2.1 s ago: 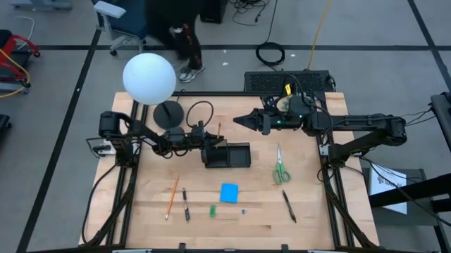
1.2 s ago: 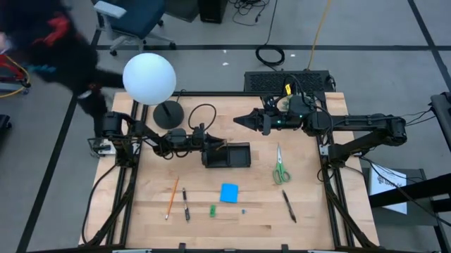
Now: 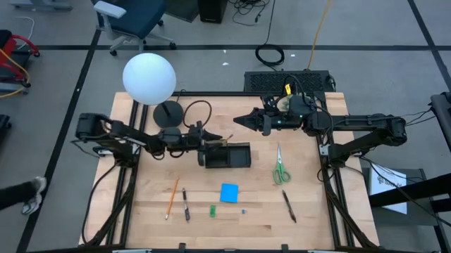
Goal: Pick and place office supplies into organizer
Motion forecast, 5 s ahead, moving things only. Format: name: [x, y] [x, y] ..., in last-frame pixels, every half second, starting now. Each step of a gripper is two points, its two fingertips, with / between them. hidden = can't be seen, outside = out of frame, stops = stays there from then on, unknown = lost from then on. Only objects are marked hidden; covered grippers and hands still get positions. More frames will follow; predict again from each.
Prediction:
robot's left gripper: [222, 139]/[223, 145] [218, 137]/[218, 144] [209, 138]/[210, 146] [201, 157]/[200, 164] [185, 174]/[185, 182] [179, 171]/[181, 177] [168, 170]/[171, 173] [171, 188]/[173, 189] [182, 196]/[184, 198] [162, 188]/[165, 190] [162, 192]/[164, 194]

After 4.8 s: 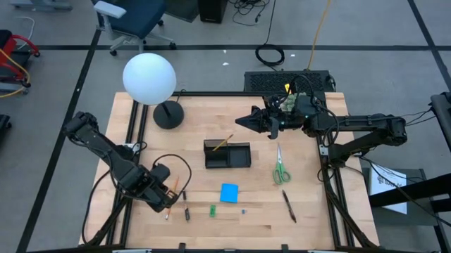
robot's left gripper: [161, 190]/[163, 192] [163, 197]/[166, 198] [166, 200]/[169, 202] [167, 198]/[170, 199] [168, 203]/[171, 204] [168, 205]/[171, 206] [166, 205]/[171, 207] [166, 208]/[174, 210] [166, 206]/[174, 208] [166, 206]/[172, 207] [169, 207]/[169, 207]

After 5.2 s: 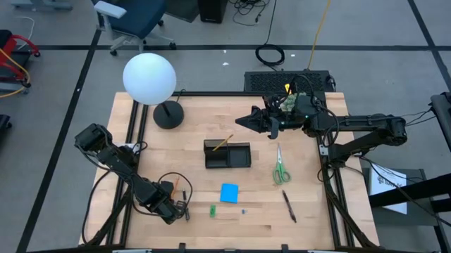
orange pencil: [172, 197] [174, 197] [175, 194] [173, 189] [173, 184] [179, 180] [189, 165] [192, 152] [195, 144] [198, 136] [202, 134]
robot's left gripper: [169, 207]/[169, 207] [170, 207]/[170, 207] [174, 205]/[174, 205] [172, 203]/[172, 203] [170, 190]/[170, 190] [179, 187]/[179, 187] [188, 177]/[188, 177] [188, 162]/[188, 162] [188, 154]/[188, 154] [195, 151]/[195, 151] [199, 146]/[199, 146]
robot's right gripper: [235, 121]/[235, 121] [235, 121]/[235, 121] [235, 121]/[235, 121] [235, 121]/[235, 121] [235, 121]/[235, 121] [235, 121]/[235, 121] [235, 121]/[235, 121] [235, 119]/[235, 119] [235, 119]/[235, 119] [239, 130]/[239, 130] [238, 128]/[238, 128]

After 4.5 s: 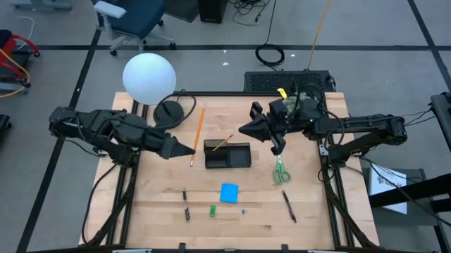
orange pencil: [198, 136] [202, 134] [206, 132] [213, 135] [221, 140] [223, 140] [222, 140] [222, 139] [222, 139] [223, 137] [224, 132]
robot's left gripper: [195, 151]/[195, 151] [199, 146]/[199, 146] [202, 143]/[202, 143] [213, 152]/[213, 152] [216, 155]/[216, 155] [216, 155]/[216, 155] [216, 154]/[216, 154] [217, 154]/[217, 154] [217, 154]/[217, 153] [218, 150]/[217, 148] [210, 123]/[208, 121]
robot's right gripper: [239, 130]/[239, 130] [238, 128]/[238, 128] [240, 120]/[240, 118] [228, 130]/[230, 123] [224, 134]/[225, 126] [220, 138]/[220, 132] [220, 136]/[220, 134] [221, 132]/[221, 132] [221, 132]/[221, 132] [222, 130]/[222, 130] [224, 125]/[224, 124]

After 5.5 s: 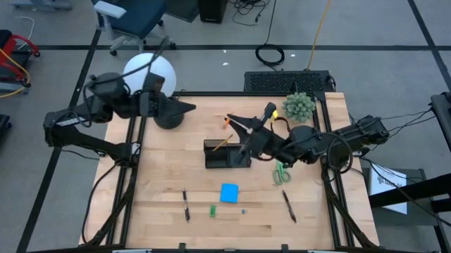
orange pencil: [226, 123] [224, 111] [206, 119] [198, 123] [205, 126] [211, 130] [217, 133] [217, 133] [216, 137] [212, 142] [208, 145]
robot's left gripper: [195, 106]/[191, 106] [183, 102]/[176, 105] [178, 108]/[170, 112] [177, 111]/[169, 116] [171, 108]/[162, 113] stops
robot's right gripper: [227, 115]/[227, 115] [220, 112]/[221, 111] [203, 120]/[204, 120] [197, 124]/[197, 124] [204, 129]/[204, 129] [211, 132]/[211, 131] [216, 134]/[216, 134] [216, 135]/[216, 135] [216, 141]/[216, 140] [216, 143]/[217, 142] [216, 146]/[218, 143]

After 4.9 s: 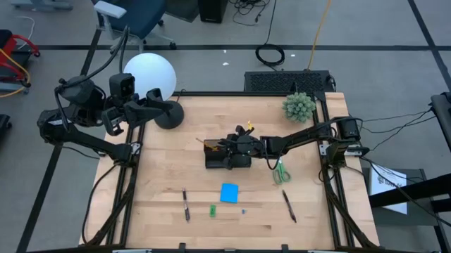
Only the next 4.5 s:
robot's left gripper: [171, 106]/[163, 111] [171, 106]/[163, 111] [173, 108]/[165, 114] [180, 116]/[175, 122] [183, 110]/[179, 117] stops
robot's right gripper: [217, 146]/[218, 143] [213, 144]/[215, 140] [217, 135]/[219, 131] [228, 136]/[230, 131] [242, 142]/[243, 137] [253, 149]/[254, 145] [258, 157]/[259, 155] [260, 158]/[261, 156] [275, 163]/[278, 162] [276, 168]/[279, 167]

